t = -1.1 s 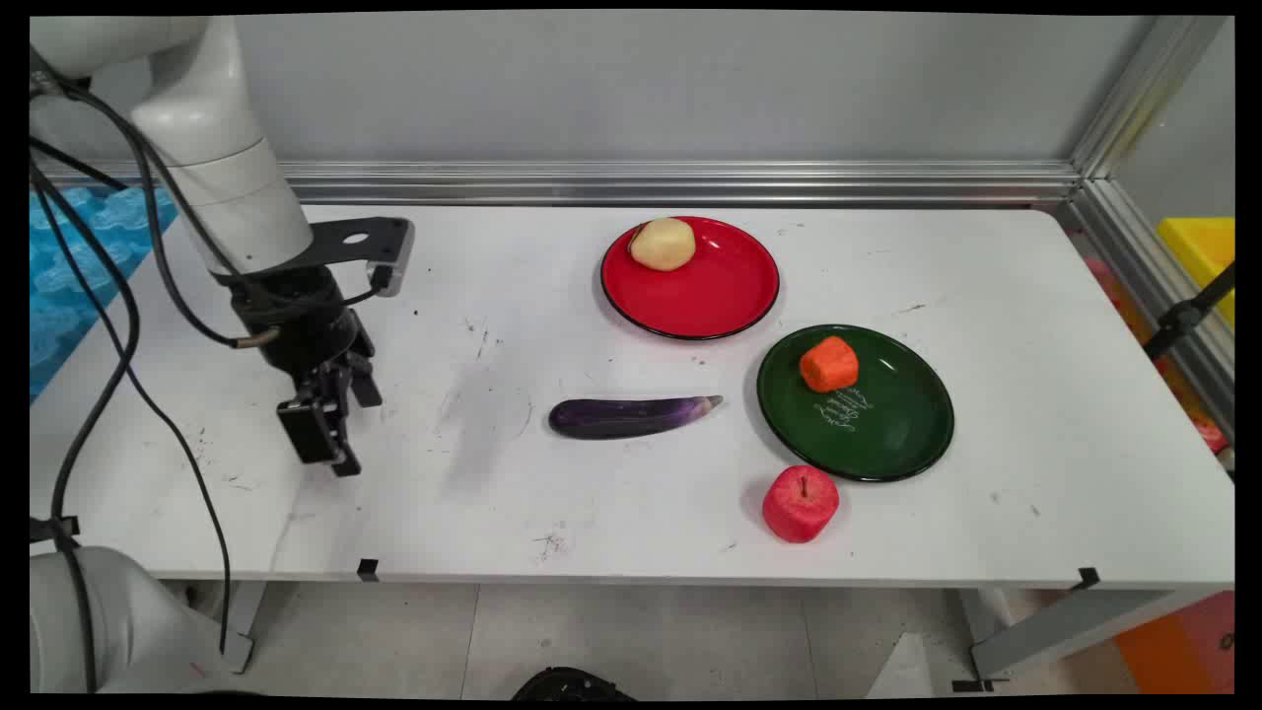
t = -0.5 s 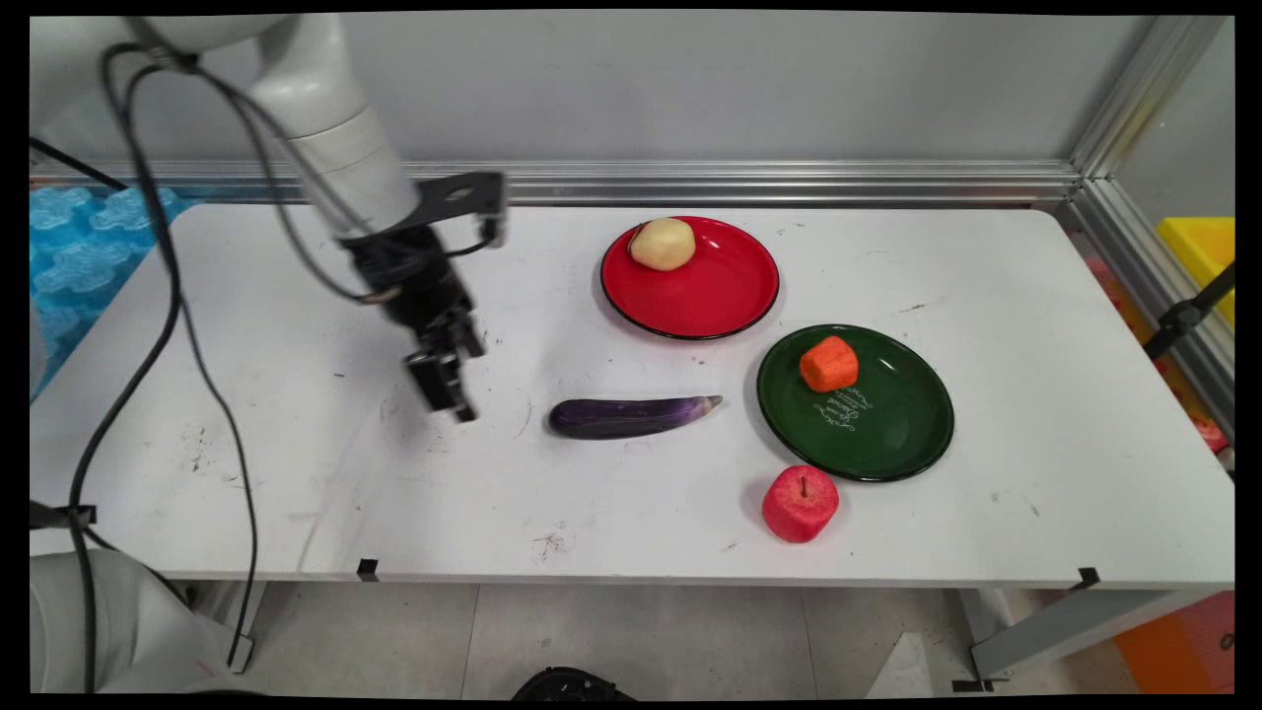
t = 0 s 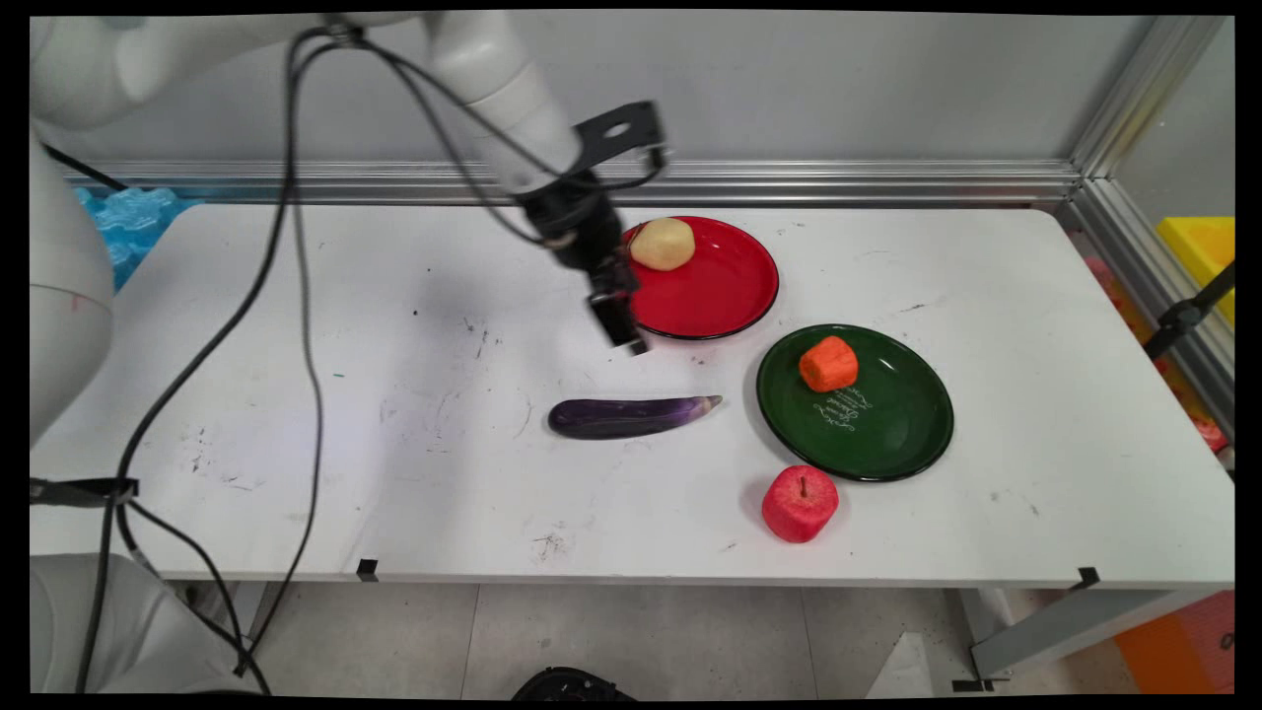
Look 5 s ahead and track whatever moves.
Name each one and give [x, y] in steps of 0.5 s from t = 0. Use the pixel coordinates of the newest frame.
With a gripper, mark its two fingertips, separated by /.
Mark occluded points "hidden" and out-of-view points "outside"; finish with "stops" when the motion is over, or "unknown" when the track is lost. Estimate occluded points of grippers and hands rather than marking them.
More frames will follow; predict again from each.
orange carrot piece: [828, 365] [828, 365] [828, 365] [828, 365] [829, 365] [833, 368] [840, 350] [795, 337] [684, 347] [605, 361] [580, 363]
black gripper: [639, 349]/[635, 292] [758, 328]/[745, 273] [824, 343]/[810, 291] [843, 373]/[830, 323] [842, 392]/[830, 350] [841, 391]/[831, 352] [848, 374]/[836, 335] [801, 359]/[792, 321] [687, 369]/[682, 330] [603, 381]/[607, 346] [576, 383]/[582, 347]

